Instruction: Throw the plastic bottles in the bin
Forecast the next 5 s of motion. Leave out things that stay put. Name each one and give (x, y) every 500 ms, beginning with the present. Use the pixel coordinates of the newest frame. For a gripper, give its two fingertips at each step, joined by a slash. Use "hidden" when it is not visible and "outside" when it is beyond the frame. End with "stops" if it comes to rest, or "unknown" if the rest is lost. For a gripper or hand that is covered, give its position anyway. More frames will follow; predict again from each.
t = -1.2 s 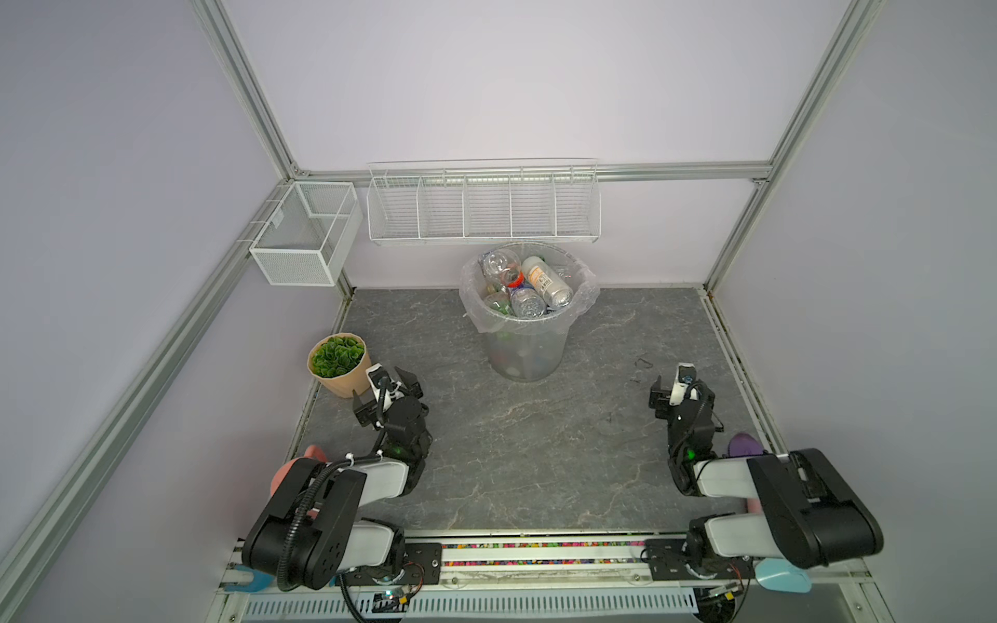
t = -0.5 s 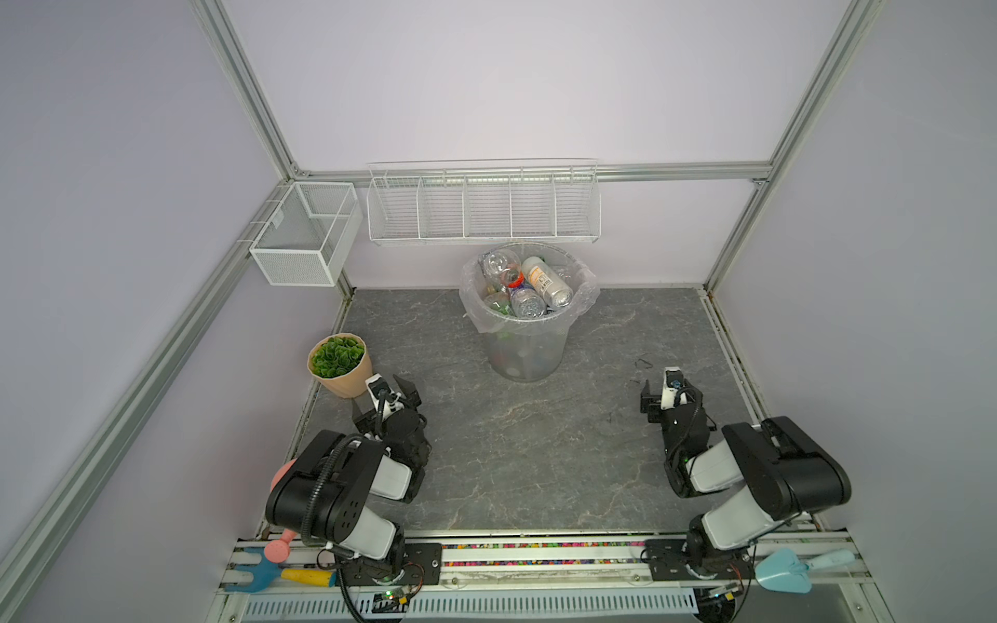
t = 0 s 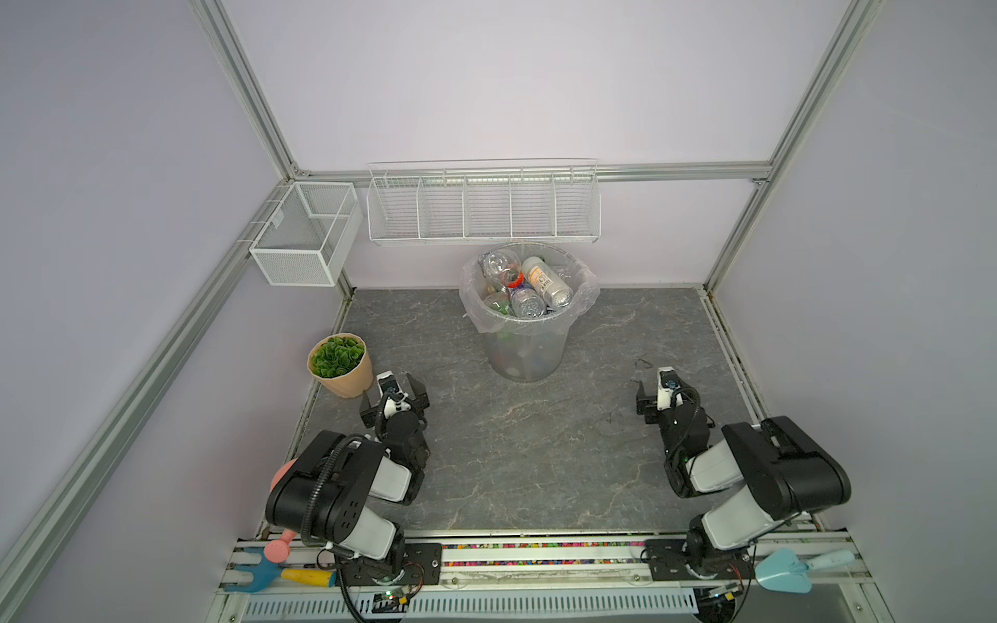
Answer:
robot's left gripper: (366, 392)/(407, 376) (383, 384)/(425, 378) (384, 385)/(425, 380) (379, 375)/(420, 369) stops

